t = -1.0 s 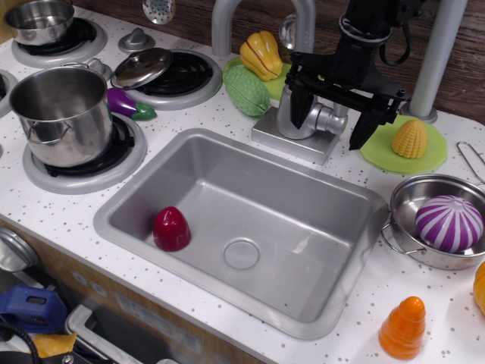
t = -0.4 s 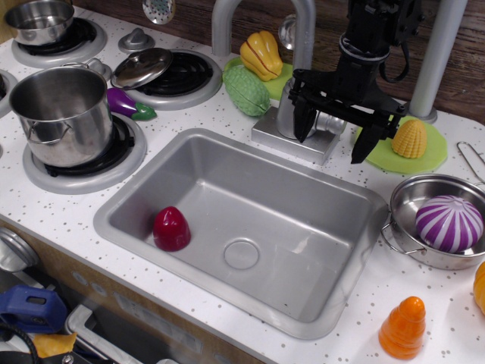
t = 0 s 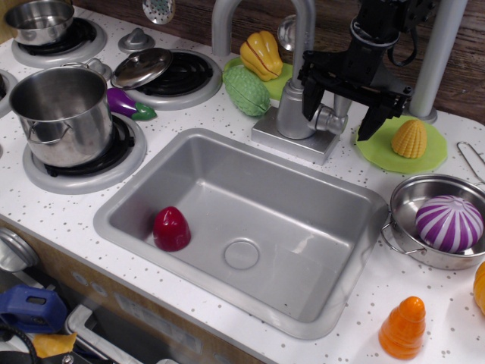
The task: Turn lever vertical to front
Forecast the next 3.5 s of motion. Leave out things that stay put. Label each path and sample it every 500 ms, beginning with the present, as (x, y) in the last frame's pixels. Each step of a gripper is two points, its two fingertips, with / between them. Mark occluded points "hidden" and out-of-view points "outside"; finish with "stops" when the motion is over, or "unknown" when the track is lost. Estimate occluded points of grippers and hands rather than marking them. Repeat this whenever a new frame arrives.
silver faucet lever: (341, 102) (341, 102) (341, 102) (336, 108) (331, 115) (326, 136) (325, 143) (325, 143)
black robot gripper: (308, 121)/(358, 140) (313, 106)/(362, 126) (318, 91)/(366, 111) (317, 104)/(354, 119) (315, 116)/(343, 126) (312, 157)/(324, 161) (320, 165)/(330, 168) (308, 121)/(339, 130)

